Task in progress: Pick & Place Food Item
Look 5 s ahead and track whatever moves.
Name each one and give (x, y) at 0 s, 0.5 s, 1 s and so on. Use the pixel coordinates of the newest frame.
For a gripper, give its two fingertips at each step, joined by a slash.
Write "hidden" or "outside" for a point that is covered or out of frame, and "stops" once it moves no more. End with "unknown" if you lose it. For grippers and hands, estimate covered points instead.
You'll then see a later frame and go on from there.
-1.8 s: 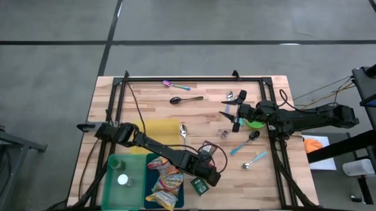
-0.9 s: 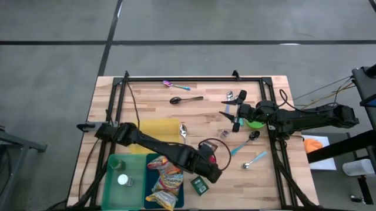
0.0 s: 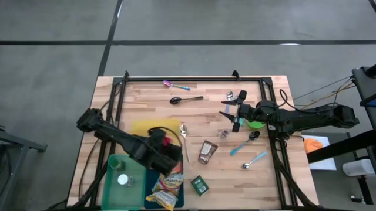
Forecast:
red box: (166, 143) (148, 151) (138, 156) (136, 159) (137, 162) (137, 164) stops
robot's left gripper: (162, 143)/(171, 145) (145, 153)/(155, 154) (133, 160)/(143, 159) (132, 162)/(141, 161) (132, 164)/(141, 163) (135, 165)/(143, 164) (134, 166)/(144, 165) (132, 166)/(145, 165) (132, 166)/(144, 164) (142, 155)/(152, 153) (151, 129)/(161, 132)

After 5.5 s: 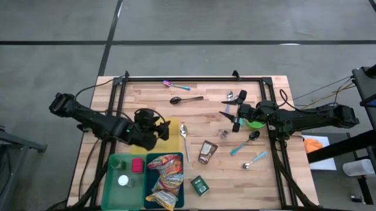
robot's left gripper: (160, 116)/(171, 121) (166, 121)/(174, 128) (180, 126)/(187, 135) (190, 132)/(196, 140) (200, 139)/(206, 148) (201, 139)/(207, 147) (202, 139)/(208, 147) (204, 137)/(211, 145) (204, 140)/(212, 149) (201, 139)/(209, 147) (195, 134)/(203, 142)

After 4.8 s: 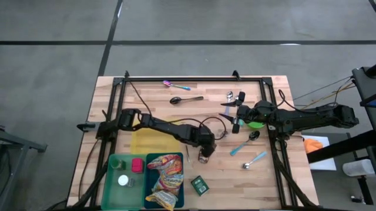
brown snack pouch: (207, 152) (205, 150) (203, 148) (202, 147) (201, 146) (201, 146) (201, 145) (201, 144) (200, 141) (198, 136) (192, 134)
robot's left gripper: (198, 136)/(205, 144) (192, 132)/(200, 140) (192, 134)/(201, 142) (191, 136)/(199, 142) (193, 137)/(197, 141) (194, 138)/(197, 140) (195, 139)/(196, 139) (196, 138)/(196, 138) (198, 132)/(198, 132) (197, 128)/(197, 128) (193, 125)/(193, 125)

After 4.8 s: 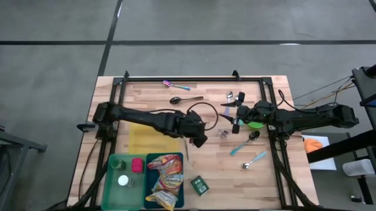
brown snack pouch: (196, 134) (187, 134) (167, 149) (148, 165) (139, 172) (139, 173) (138, 174) (137, 174) (134, 176) stops
robot's left gripper: (196, 126)/(196, 126) (184, 128)/(184, 128) (159, 139)/(159, 139) (142, 161)/(142, 161) (133, 167)/(133, 167) (134, 171)/(134, 171) (135, 169)/(135, 169) (137, 170)/(137, 171) (136, 167)/(139, 175) (137, 169)/(140, 178) (145, 163)/(149, 173)

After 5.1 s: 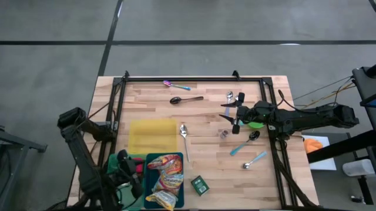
robot's left gripper: (147, 161)/(152, 170) (161, 148)/(167, 158) (182, 148)/(184, 159) (194, 145)/(194, 155) (183, 123)/(183, 133) (177, 118)/(178, 127) stops

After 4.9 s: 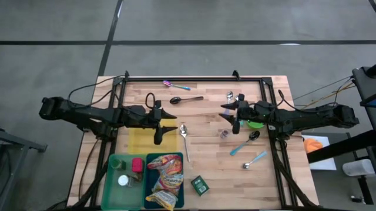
robot's right gripper: (219, 114)/(221, 107) (221, 120)/(221, 112) (226, 128)/(228, 119) (233, 134)/(235, 126) (232, 138)/(236, 126) (230, 142)/(234, 130) (226, 142)/(231, 131) (221, 142)/(227, 132) (222, 140)/(228, 130) (221, 139)/(227, 129) (220, 136)/(226, 127)

